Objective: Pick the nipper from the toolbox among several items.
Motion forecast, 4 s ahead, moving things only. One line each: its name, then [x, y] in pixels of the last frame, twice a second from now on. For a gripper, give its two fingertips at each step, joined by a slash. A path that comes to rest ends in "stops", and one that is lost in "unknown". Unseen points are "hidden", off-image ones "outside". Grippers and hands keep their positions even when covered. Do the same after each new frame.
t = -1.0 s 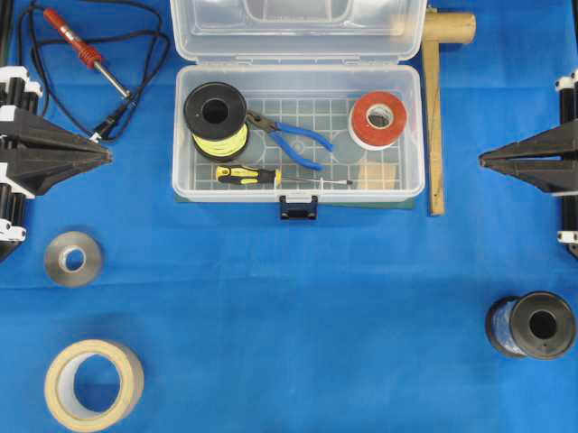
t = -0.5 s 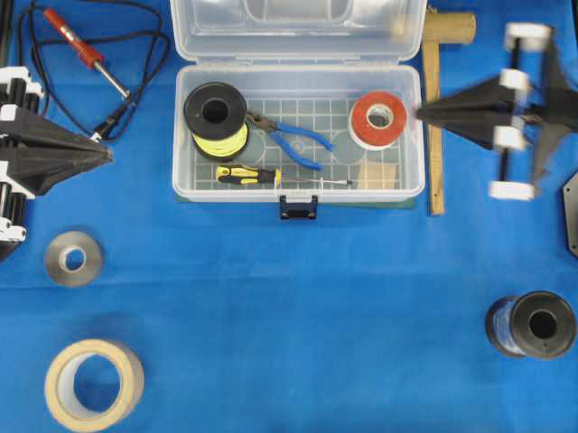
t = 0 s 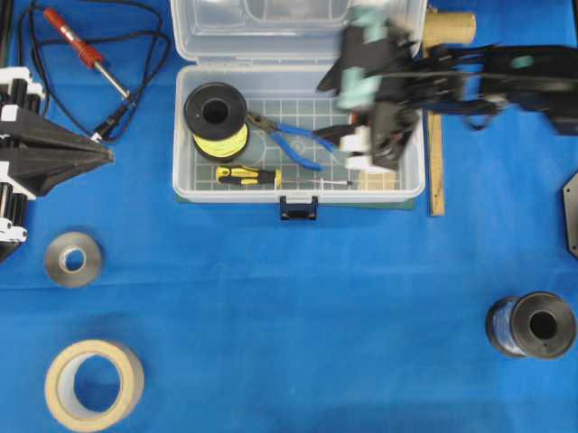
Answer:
blue-handled pliers (nipper): [286, 137] [286, 137] [286, 135] [293, 128] [309, 216] [299, 251] [290, 286] [288, 292] [288, 292]
robot's right gripper: [313, 135]/[323, 84] [293, 148]/[302, 108] [295, 135]/[297, 123] [308, 100]/[311, 86] [314, 235]/[313, 218] [298, 285]/[297, 271] [302, 291]/[302, 278] [305, 295]/[305, 242] [422, 261]/[414, 203]

